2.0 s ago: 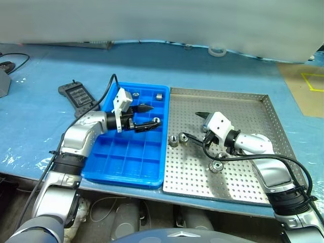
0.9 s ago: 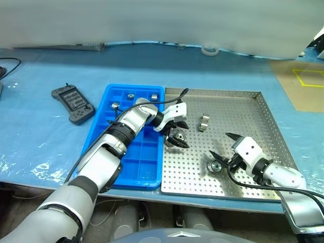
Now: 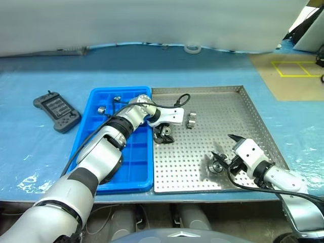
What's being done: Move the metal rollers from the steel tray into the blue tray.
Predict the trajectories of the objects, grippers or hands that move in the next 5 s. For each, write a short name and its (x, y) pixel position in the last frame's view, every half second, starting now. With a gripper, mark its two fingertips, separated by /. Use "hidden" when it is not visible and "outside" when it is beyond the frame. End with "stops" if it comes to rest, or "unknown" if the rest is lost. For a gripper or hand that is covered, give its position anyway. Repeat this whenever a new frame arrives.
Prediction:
blue compartment tray: (113, 140) (100, 142) (103, 141) (104, 141) (105, 142) (104, 143) (107, 141) (109, 140) (106, 141) (103, 142) (101, 143)
metal roller: (158, 138) (157, 135) (160, 135) (160, 135) (160, 133) (160, 136) (164, 133) (166, 134) (163, 134) (160, 135) (159, 134)
metal roller: (166, 131) (161, 127) (165, 127) (166, 127) (169, 127) (170, 132) (175, 134) (176, 135) (173, 135) (170, 136) (168, 134)
metal roller: (192, 116) (191, 115) (195, 116) (195, 117) (195, 118) (194, 117) (198, 118) (200, 118) (198, 117) (193, 117) (190, 116)
metal roller: (191, 124) (190, 123) (193, 124) (193, 125) (194, 126) (193, 126) (197, 126) (199, 126) (196, 125) (192, 125) (189, 124)
metal roller: (216, 166) (215, 165) (217, 166) (218, 167) (219, 167) (218, 167) (215, 164) (217, 166) (213, 164) (210, 162) (208, 160)
metal roller: (223, 159) (221, 157) hidden hidden hidden hidden (227, 163) (228, 165) (226, 163) (222, 160) (220, 158)
left gripper: (169, 128)/(174, 141) (169, 114)/(170, 132) (168, 117)/(172, 133) (165, 120)/(169, 135) (165, 123)/(168, 133) (168, 127)/(172, 136) (171, 121)/(173, 130) (166, 125)/(163, 136) (168, 129)/(165, 139) (164, 130)/(163, 141) (163, 129)/(163, 140)
right gripper: (227, 135)/(211, 151) (223, 133)/(207, 149) (218, 134)/(202, 150) (214, 136)/(198, 152) (216, 136)/(199, 151) (215, 134)/(199, 149) (206, 108)/(192, 129) (207, 113)/(191, 132) (210, 119)/(194, 137) stops

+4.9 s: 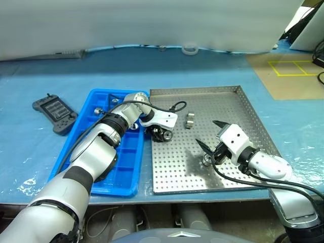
blue compartment tray: (101, 143) (100, 142) (106, 140) (107, 140) (107, 140) (107, 140) (107, 140) (107, 140) (107, 140) (113, 137) (116, 137)
metal roller: (157, 136) (164, 129) (168, 130) (175, 131) (176, 135) (177, 135) (177, 133) (166, 116) (143, 95) (110, 110) (102, 122)
metal roller: (167, 135) (174, 128) (177, 129) (184, 131) (186, 135) (187, 137) (188, 136) (189, 132) (189, 132) (183, 129) (181, 128)
metal roller: (190, 116) (191, 115) (198, 117) (199, 116) (199, 117) (199, 117) (199, 117) (199, 117) (198, 117) (205, 118) (207, 119)
metal roller: (189, 124) (190, 123) (196, 125) (197, 125) (198, 125) (198, 125) (198, 125) (198, 125) (197, 124) hidden hidden
metal roller: (208, 160) (210, 159) (215, 162) (216, 163) (216, 163) (216, 164) (216, 164) (216, 163) (215, 163) (219, 166) (221, 167)
metal roller: (220, 158) (221, 158) (226, 161) (227, 162) (227, 163) (227, 163) (227, 163) (227, 162) (227, 162) (231, 165) (233, 166)
left gripper: (161, 131)/(161, 141) (170, 122)/(169, 134) (173, 124)/(173, 136) (181, 126)/(182, 138) (183, 129)/(182, 141) (184, 130)/(183, 142) (184, 129)/(182, 140) (171, 111)/(172, 121) (147, 90)/(150, 99) (111, 104)/(116, 110) (102, 114)/(109, 120)
right gripper: (212, 121)/(195, 139) (202, 112)/(187, 132) (191, 111)/(181, 134) (189, 117)/(181, 141) (188, 127)/(184, 141) (187, 130)/(185, 139) (188, 129)/(187, 138) (190, 126)/(188, 134) (190, 125)/(187, 133) (183, 123)/(181, 131) (181, 123)/(179, 130)

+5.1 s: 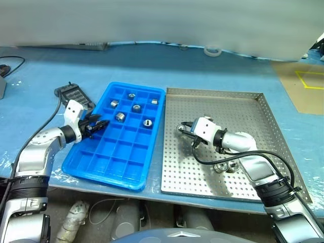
blue compartment tray: (116, 137) (115, 137) (114, 137) (112, 138) (111, 138) stops
metal roller: (102, 124) (102, 127) (101, 128) (99, 128) (98, 128) (99, 128) (98, 128) (99, 128) (98, 128) stops
metal roller: (181, 129) (181, 127) (176, 111) (178, 111) (182, 109) (185, 104) (188, 100) (188, 100) (183, 101) (167, 105) (150, 107)
left gripper: (101, 116)/(109, 121) (115, 97)/(126, 107) (162, 105)/(170, 113) (171, 108)/(179, 116) (177, 108)/(184, 114) (181, 106)/(188, 110) (183, 103)/(189, 106) (183, 103)/(189, 105) (178, 103)/(184, 106) (162, 107)/(168, 111) (145, 109)/(150, 113)
right gripper: (181, 123)/(179, 130) (181, 121)/(179, 128) (176, 105)/(174, 113) (179, 105)/(177, 114) (182, 102)/(180, 111) (186, 98)/(183, 107) (189, 95)/(185, 103) (190, 95)/(186, 102) (185, 96)/(181, 103) (178, 98)/(173, 107) (182, 97)/(175, 107)

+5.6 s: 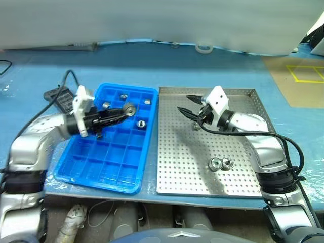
blue compartment tray: (108, 139) (115, 136) (120, 135) (126, 133) (115, 137) (104, 140) (96, 144) (91, 147) (90, 148) (90, 147) (92, 146)
metal roller: (95, 130) (101, 127) (106, 125) (111, 123) (101, 127) (91, 132) (83, 138) (77, 142) (75, 143) (76, 143) (78, 141)
metal roller: (129, 110) (111, 127) (101, 142) (91, 158) (82, 166) (74, 174) (67, 182) (63, 187) (61, 189) (62, 189) (64, 186)
metal roller: hidden hidden hidden hidden (205, 121) (195, 117) (188, 116) (184, 116) (182, 110) (181, 103) (189, 84)
metal roller: (197, 126) (202, 128) (206, 130) (210, 132) (203, 128) (192, 124) (184, 124) (179, 124) (176, 119) (176, 112) (185, 93)
metal roller: (215, 164) (220, 168) (223, 171) (227, 174) (220, 168) (212, 161) (207, 159) (202, 156) (201, 156) (202, 156) (204, 157)
metal roller: (227, 164) (231, 167) (235, 171) (238, 175) (231, 167) (223, 159) (218, 156) (213, 154) (213, 153) (213, 153) (215, 154)
left gripper: (124, 111)/(128, 116) (105, 119)/(110, 125) (95, 123)/(101, 130) (84, 128)/(92, 135) (155, 97)/(159, 105) (196, 111)/(199, 118) (197, 115)/(190, 122) (192, 117)/(185, 123) (190, 107)/(186, 117) (187, 97)/(183, 107) (190, 74)/(186, 86)
right gripper: (186, 96)/(177, 107) (179, 99)/(172, 111) (174, 100)/(168, 113) (169, 102)/(164, 115) (204, 93)/(194, 104) (238, 102)/(223, 111) (244, 109)/(227, 116) (239, 110)/(223, 118) (235, 109)/(219, 117) (226, 104)/(212, 112) (200, 89)/(188, 100)

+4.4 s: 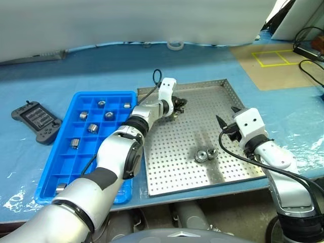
blue compartment tray: (90, 148) (92, 146) (94, 145) (96, 143) (96, 143) (97, 143) (100, 142) (105, 140) stops
metal roller: (75, 143) (78, 141) (80, 139) (82, 138) (83, 138) (83, 137) (87, 135) (92, 132) stops
metal roller: (61, 189) (64, 186) (66, 183) (67, 182) (68, 181) (68, 181) (71, 178) (75, 174) stops
metal roller: (179, 106) (188, 88) (191, 84) (192, 84) (192, 84) (190, 85) (186, 85) (178, 83) (186, 88) (192, 86) (191, 83)
metal roller: (174, 115) (183, 97) (187, 92) (188, 92) (187, 92) (185, 92) (181, 92) (175, 92) (182, 96) (188, 95) (188, 93)
metal roller: (201, 156) (204, 157) (206, 158) (207, 158) (207, 158) (207, 158) (211, 160) (215, 162) stops
metal roller: (213, 153) (215, 154) (217, 156) (218, 156) (218, 156) (219, 156) (222, 158) (226, 160) stops
left gripper: (187, 101)/(182, 111) (190, 78)/(185, 90) (192, 73)/(187, 86) (193, 73)/(189, 86) (193, 73)/(188, 86) (191, 74)/(186, 86) (187, 75)/(182, 87) (179, 74)/(175, 86) (187, 77)/(182, 90) (194, 76)/(189, 89) (192, 73)/(188, 86)
right gripper: (231, 107)/(216, 115) (206, 92)/(193, 103) (195, 88)/(184, 100) (191, 90)/(180, 101) (188, 92)/(180, 100) (184, 94)/(181, 97) (188, 99)/(186, 101) (195, 104)/(193, 106) (184, 93)/(175, 104) (186, 90)/(175, 101) (188, 85)/(178, 97)

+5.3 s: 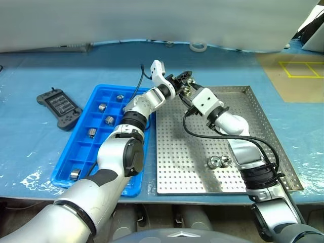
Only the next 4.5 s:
metal roller: (190, 82) (188, 77) (185, 75) (180, 79) (182, 71) (190, 72) (191, 72) (192, 72) (194, 78) (193, 81)
metal roller: (187, 92) (185, 87) (184, 84) (178, 86) (181, 79) (188, 80) (188, 80) (189, 80) (188, 85) (187, 88)
left gripper: (191, 72)/(187, 85) (187, 68)/(183, 81) (183, 66)/(180, 79) (178, 71)/(176, 83) (179, 63)/(178, 76) (187, 64)/(185, 78) (189, 64)/(185, 77) (190, 64)/(186, 77) (193, 69)/(188, 82) (193, 72)/(188, 85)
right gripper: (189, 83)/(179, 94) (193, 79)/(182, 91) (195, 77)/(184, 89) (193, 76)/(182, 87) (186, 81)/(177, 93) (189, 78)/(178, 89) (190, 77)/(180, 88) (191, 78)/(180, 89) (188, 79)/(181, 88) (187, 82)/(181, 90)

